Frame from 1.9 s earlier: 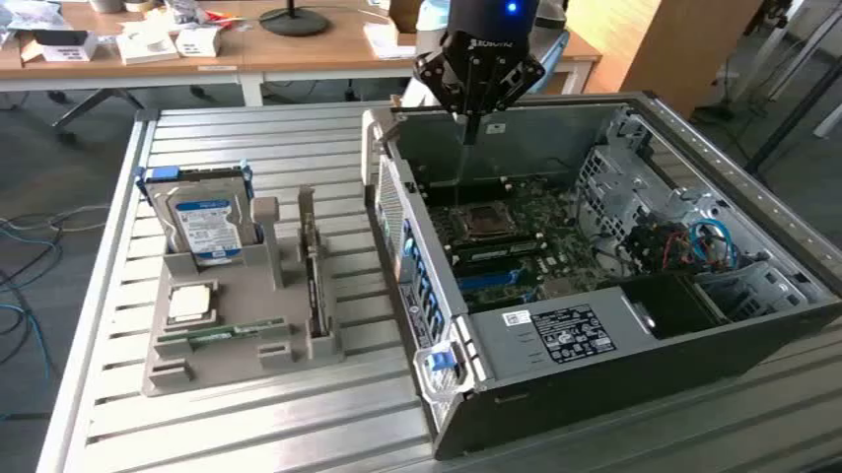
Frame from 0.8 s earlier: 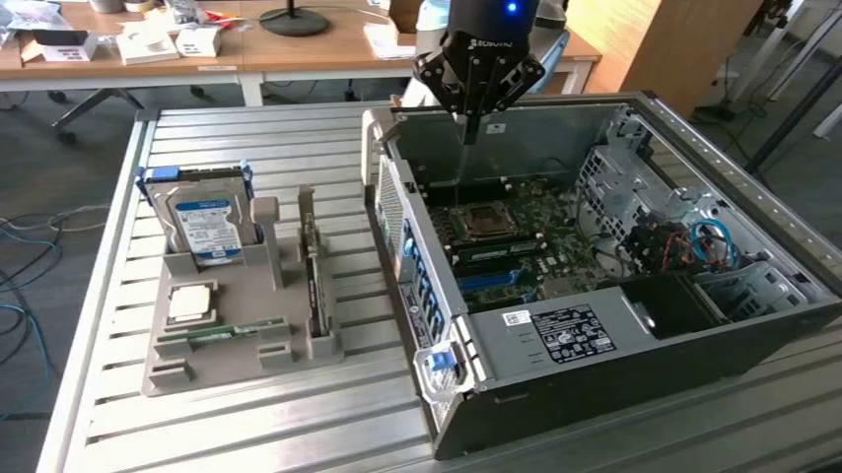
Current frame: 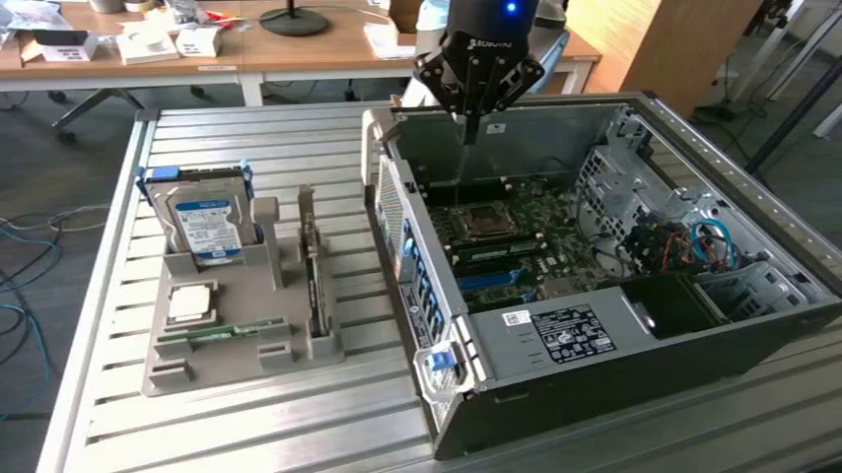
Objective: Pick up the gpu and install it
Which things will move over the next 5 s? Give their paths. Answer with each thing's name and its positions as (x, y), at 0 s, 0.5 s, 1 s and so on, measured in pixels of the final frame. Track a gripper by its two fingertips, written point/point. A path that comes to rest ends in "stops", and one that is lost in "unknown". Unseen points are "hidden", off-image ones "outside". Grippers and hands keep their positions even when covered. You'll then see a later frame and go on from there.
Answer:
gripper: (465, 139)/(464, 139) (461, 140)/(460, 140) (455, 140)/(454, 140) (449, 141)/(448, 141) (442, 142)/(442, 142) (437, 142)/(436, 142) (429, 143)/(428, 143) (419, 145)/(418, 145) (407, 146)/(407, 146) (396, 148)/(396, 148) (385, 149)/(384, 149)

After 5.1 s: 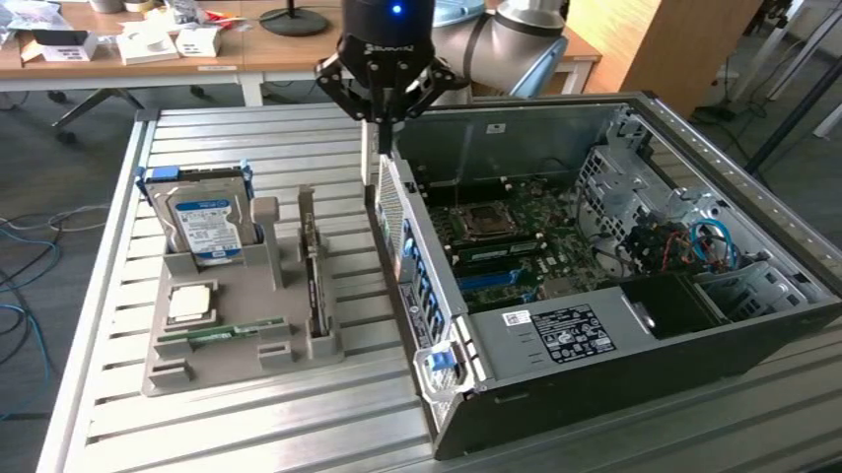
gripper: (383, 149)/(382, 149) (372, 151)/(371, 151) (361, 152)/(361, 152) (351, 153)/(350, 153) (340, 155)/(339, 155) (328, 156)/(327, 156) (318, 158)/(318, 158) (313, 158)/(313, 158) (306, 160)/(305, 160) stops

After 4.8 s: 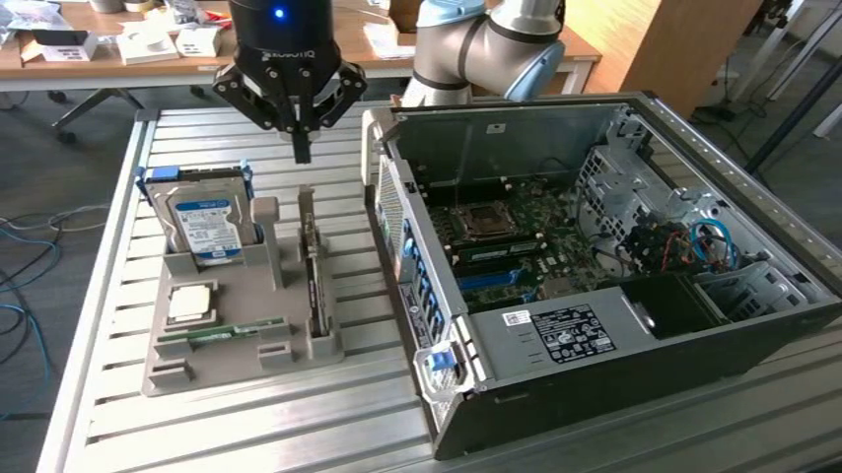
gripper: (303, 160)/(302, 160) (303, 162)/(303, 162) (304, 168)/(304, 168) (305, 174)/(305, 174) (306, 178)/(305, 179) (305, 184)/(305, 184) (305, 190)/(304, 190) (303, 195)/(303, 195) (298, 196)/(298, 196) stops

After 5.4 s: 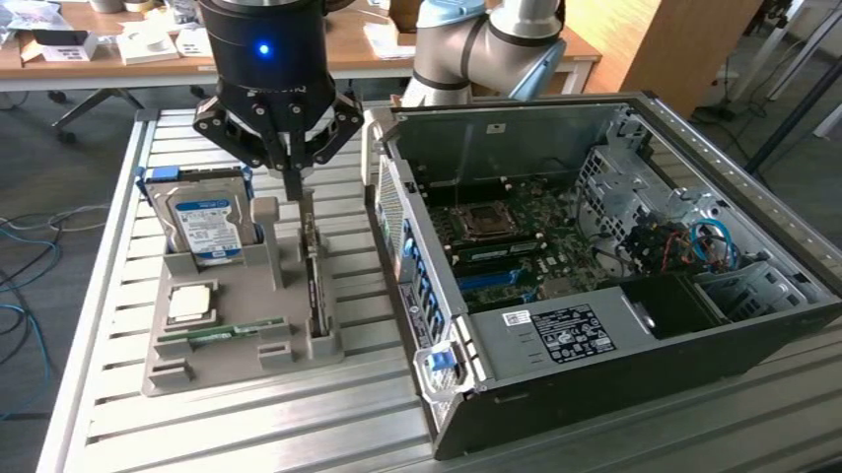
gripper: (296, 197)/(296, 197) (306, 196)/(286, 198) (313, 195)/(278, 197) (317, 195)/(274, 197) (317, 197)/(275, 199) (317, 203)/(276, 206) (318, 209)/(277, 212) (319, 216)/(278, 218) (319, 221)/(280, 224) stops

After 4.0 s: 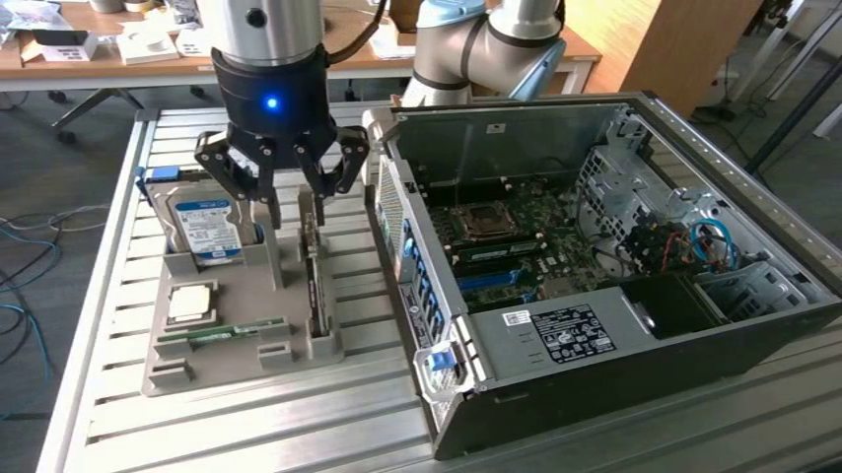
gripper: (319, 221)/(280, 224) (319, 222)/(280, 225) (319, 223)/(280, 226) (320, 228)/(281, 231) (320, 233)/(282, 236) (321, 239)/(283, 242) stops

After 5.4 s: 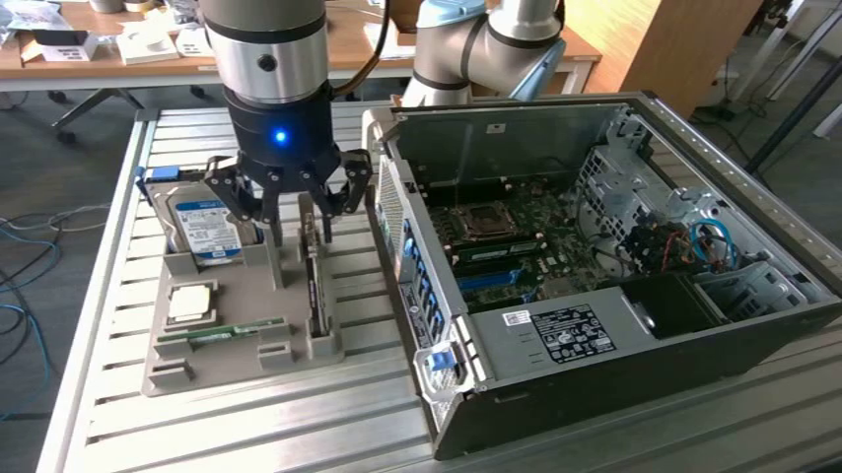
gripper: (327, 239)/(282, 242) (327, 240)/(282, 244) (327, 247)/(284, 251) (328, 253)/(285, 257) (328, 255)/(285, 259) (328, 255)/(285, 259) (328, 258)/(286, 262) (329, 261)/(286, 265) (329, 265)/(287, 269) stops

